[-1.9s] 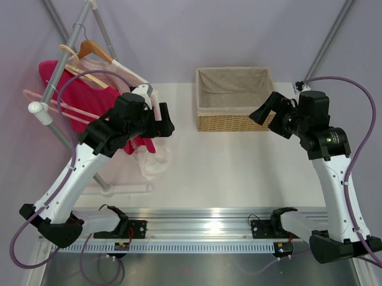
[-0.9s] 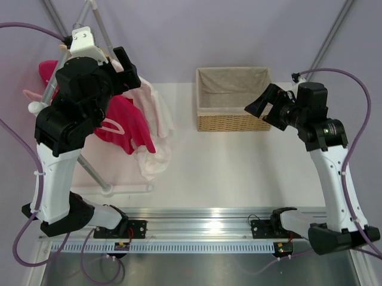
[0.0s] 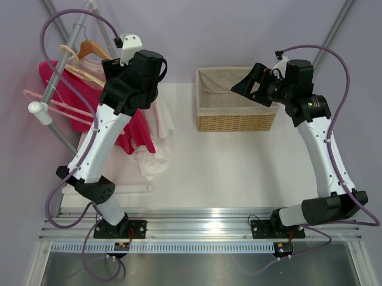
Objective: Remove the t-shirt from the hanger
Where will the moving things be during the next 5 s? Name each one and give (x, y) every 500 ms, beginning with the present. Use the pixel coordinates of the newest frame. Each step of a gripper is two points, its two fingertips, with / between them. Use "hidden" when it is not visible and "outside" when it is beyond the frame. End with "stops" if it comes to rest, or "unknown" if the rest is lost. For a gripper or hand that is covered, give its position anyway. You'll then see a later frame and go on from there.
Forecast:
red t-shirt: (95, 107) (95, 107) (96, 107) (97, 107) (100, 104) (100, 104) (105, 110) (109, 117) (113, 120) (118, 135) (127, 130)
cream plastic hanger: (87, 77) (87, 77) (87, 77) (88, 77) (91, 71) (92, 67) (97, 70) (102, 73) (104, 78) (109, 94) (129, 95)
pink hanger: (73, 111) (73, 111) (73, 111) (73, 111) (73, 111) (76, 111) (76, 112) (76, 113) (75, 121) (72, 131) (71, 132)
robot's left gripper: (109, 80)/(133, 75) (105, 86)/(130, 78) (96, 93)/(119, 84) (91, 97)/(113, 86) (102, 88)/(108, 85) (99, 82)/(102, 81) (94, 73)/(98, 72) (115, 86)/(119, 84) (114, 90)/(116, 89) (118, 109)/(121, 108) (131, 109)/(133, 109)
robot's right gripper: (232, 89)/(247, 96) (232, 91)/(247, 97) (231, 95)/(246, 102) (233, 90)/(249, 97) (233, 94)/(251, 100) (234, 95)/(251, 101) (235, 94)/(253, 100) (237, 94)/(255, 100) (235, 93)/(252, 99) (234, 91)/(252, 96) (231, 89)/(248, 94)

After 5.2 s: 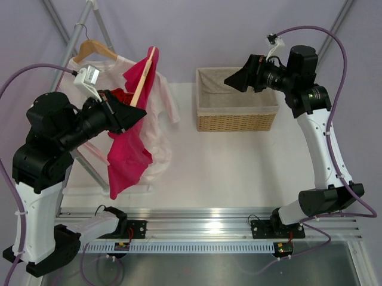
red t-shirt: (131, 128) (158, 127) (183, 128) (203, 128) (220, 128) (238, 128) (248, 124) (249, 117) (248, 113) (251, 110) (265, 115)
cream plastic hanger: (137, 95) (164, 98) (189, 98) (209, 97) (227, 95) (245, 93) (256, 85) (256, 74) (261, 68) (267, 60) (261, 62)
pink hanger: (70, 132) (72, 128) (73, 125) (71, 124) (68, 124) (66, 125) (64, 126) (61, 129) (57, 132) (55, 135) (57, 136)
robot's left gripper: (145, 110)/(146, 110) (168, 114)/(169, 115) (181, 116)/(181, 117) (196, 111)/(196, 111) (205, 108)/(204, 107) (188, 78)/(186, 79) (175, 84)/(187, 83) (178, 95)/(186, 97) (170, 88)/(170, 88) (158, 87)/(158, 87) (170, 98)/(181, 94)
robot's right gripper: (225, 81)/(238, 80) (226, 72)/(229, 58) (229, 78)/(227, 60) (226, 77)/(221, 55) (214, 76)/(214, 75) (230, 75)/(230, 75) (250, 60)/(250, 60) (252, 46)/(252, 46) (260, 43)/(260, 43) (276, 39)/(276, 39) (269, 34)/(269, 34)

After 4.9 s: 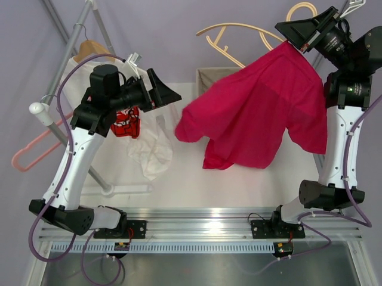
red t-shirt: (263, 109) (265, 127) (250, 134) (251, 137) (251, 139) (239, 148) (232, 161) (233, 164) (233, 164) (233, 165) (231, 159)
cream plastic hanger: (269, 51) (242, 88) (219, 110) (219, 113) (219, 116) (206, 119) (184, 121) (159, 109) (136, 85) (128, 73) (119, 69)
pink hanger: (57, 137) (57, 134) (57, 130) (58, 128) (58, 127) (60, 127) (62, 127) (64, 126) stops
robot's left gripper: (168, 102)/(180, 96) (164, 82)/(174, 84) (205, 103)/(213, 105) (218, 105)/(219, 106) (219, 108)/(219, 108) (200, 102)/(201, 102) (184, 117)/(185, 117) (149, 99)/(150, 99) (124, 83)/(125, 84) (111, 79)/(112, 79) (105, 75)/(107, 76)
robot's right gripper: (277, 24)/(277, 24) (235, 72)/(235, 72) (217, 87)/(217, 87) (218, 91)/(218, 91) (218, 92)/(218, 91) (229, 79)/(241, 79) (240, 123)/(254, 123) (245, 141)/(261, 147) (228, 156)/(247, 162) (223, 162)/(242, 166) (226, 166)/(226, 166)

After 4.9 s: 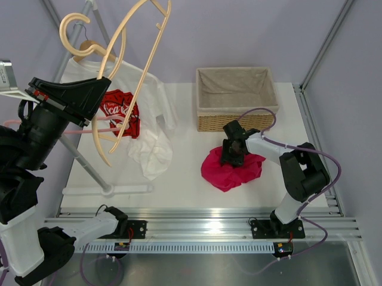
red t-shirt: (232, 166) (227, 139) (258, 44) (239, 73) (233, 92) (233, 95) stops
cream plastic hanger: (121, 70) (114, 64) (103, 63) (115, 60) (119, 64) (125, 87) (127, 115) (124, 131) (121, 125) (118, 107) (106, 100)
robot's left gripper: (107, 76)/(108, 77) (100, 73)/(102, 73) (91, 71)/(92, 71) (107, 59)/(109, 58) (111, 50)/(113, 49) (131, 84)/(133, 83) (123, 107)/(125, 106) (118, 126)/(120, 126) (117, 118)/(119, 117) (114, 92)/(116, 90) (97, 89)/(99, 88)
robot's right gripper: (222, 165)/(232, 167) (228, 121)/(228, 121) (271, 22)/(271, 22) (239, 64)/(239, 64) (228, 75)/(244, 82) (237, 76)/(256, 82) (240, 82)/(260, 88) (242, 91)/(261, 98) (242, 93)/(262, 99) (244, 88)/(265, 92) (244, 88)/(265, 91)

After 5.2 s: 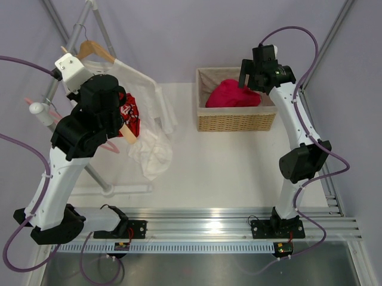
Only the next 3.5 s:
cream plastic hanger: (100, 98) (90, 97) (93, 97) (87, 94) (86, 89) (84, 93) stops
pink hanger: (72, 125) (70, 124) (72, 123) (68, 123) (68, 122) (64, 123) (62, 127) (61, 127)
robot's left gripper: (91, 87)/(93, 86) (82, 89)/(84, 87) (88, 94)/(90, 92) (89, 97)/(112, 80) (151, 98)/(173, 94) (174, 133)/(192, 137) (167, 135)/(185, 139) (166, 135)/(184, 139)
robot's right gripper: (244, 85)/(265, 88) (245, 83)/(267, 85) (245, 83)/(267, 86) (247, 90)/(269, 93) (254, 92)/(277, 98) (243, 134)/(261, 139) (243, 135)/(262, 142) (243, 135)/(263, 142)

